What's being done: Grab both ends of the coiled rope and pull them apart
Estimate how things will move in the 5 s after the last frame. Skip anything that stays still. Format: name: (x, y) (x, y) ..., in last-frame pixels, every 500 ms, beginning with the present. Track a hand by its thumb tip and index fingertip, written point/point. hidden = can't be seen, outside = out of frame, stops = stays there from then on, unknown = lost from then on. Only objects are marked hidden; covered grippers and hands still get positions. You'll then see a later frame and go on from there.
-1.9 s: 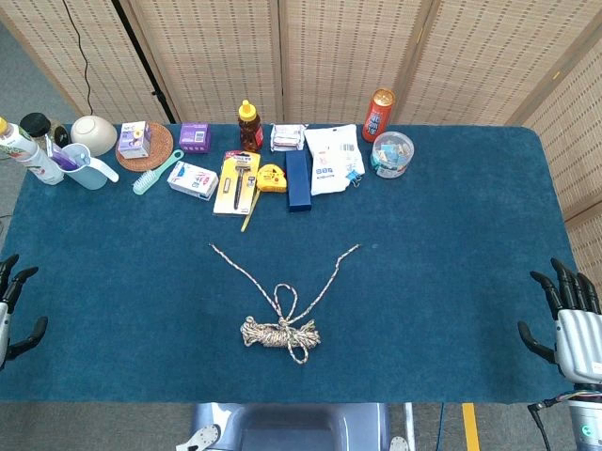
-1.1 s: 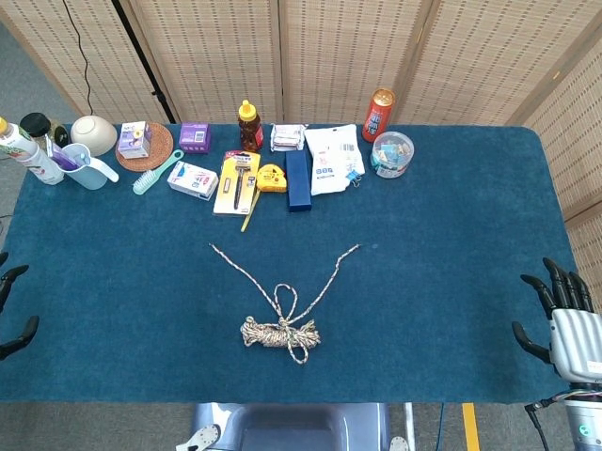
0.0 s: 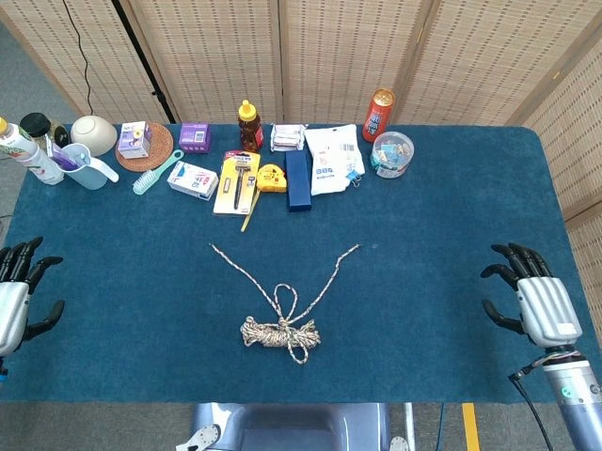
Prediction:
left robot hand: (62, 301)/(63, 259) (69, 294)/(72, 252) (65, 287)/(67, 245) (63, 288)/(65, 246) (54, 292)/(55, 249) (46, 295)/(46, 252) (43, 296)/(42, 253) (42, 298)/(41, 254) (40, 297)/(39, 254) (40, 296)/(39, 253) (49, 295)/(50, 252)
right robot hand: (484, 301)/(482, 275) (425, 272)/(419, 253) (385, 262)/(378, 250) (365, 260)/(358, 250) (351, 258)/(345, 249) (343, 257)/(339, 249) (341, 257)/(339, 251) (341, 258)/(340, 253) stops

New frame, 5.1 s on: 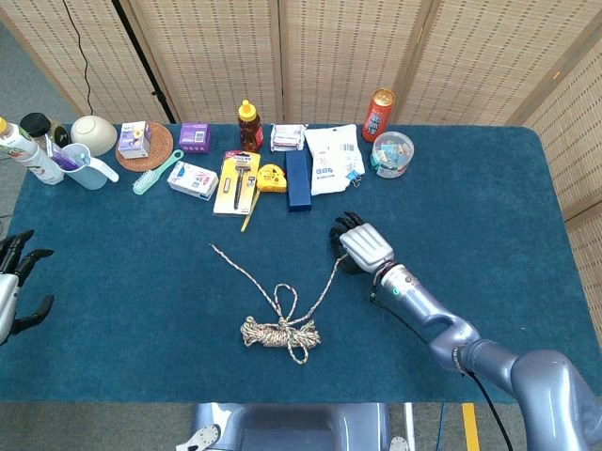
left robot hand: (51, 295)/(53, 252) (106, 283)/(117, 259) (159, 280)/(170, 263) (197, 278)/(208, 264) (223, 277)/(233, 266) (240, 276)/(249, 268) (246, 276)/(254, 269) (249, 276)/(254, 270) (249, 275)/(253, 271) (241, 270)/(244, 267) (203, 253)/(206, 249)
right robot hand: (340, 260)/(338, 257) (350, 266)/(348, 262) (361, 268)/(359, 263) (369, 269)/(367, 264) (375, 268)/(374, 263) (380, 268)/(378, 263) (382, 268)/(381, 263) (383, 267)/(382, 263) (384, 267)/(382, 262) (387, 265)/(385, 260) (405, 258)/(404, 253)

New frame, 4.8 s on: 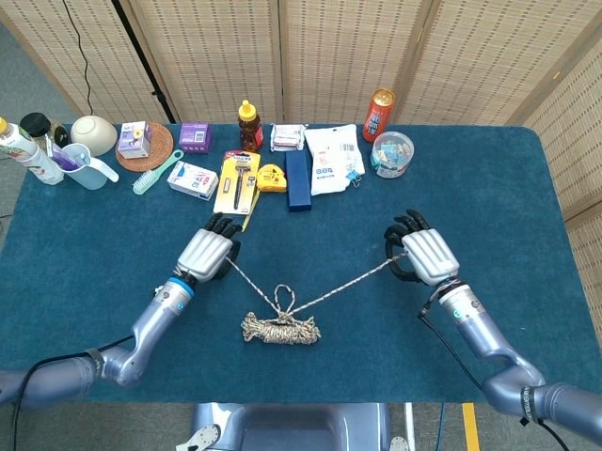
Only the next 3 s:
beige speckled coiled rope: (286, 319) (280, 309) (276, 306) stops
left robot hand: (229, 264)/(232, 260) (164, 236)/(166, 232) (106, 227)/(107, 223) (117, 227)/(118, 223) (170, 234)/(177, 223) (191, 253)/(207, 203) (130, 256)/(135, 200)
right robot hand: (391, 262)/(389, 257) (426, 251)/(425, 246) (461, 245)/(461, 241) (442, 250)/(441, 246) (399, 257)/(393, 246) (394, 267)/(380, 212) (438, 266)/(435, 209)

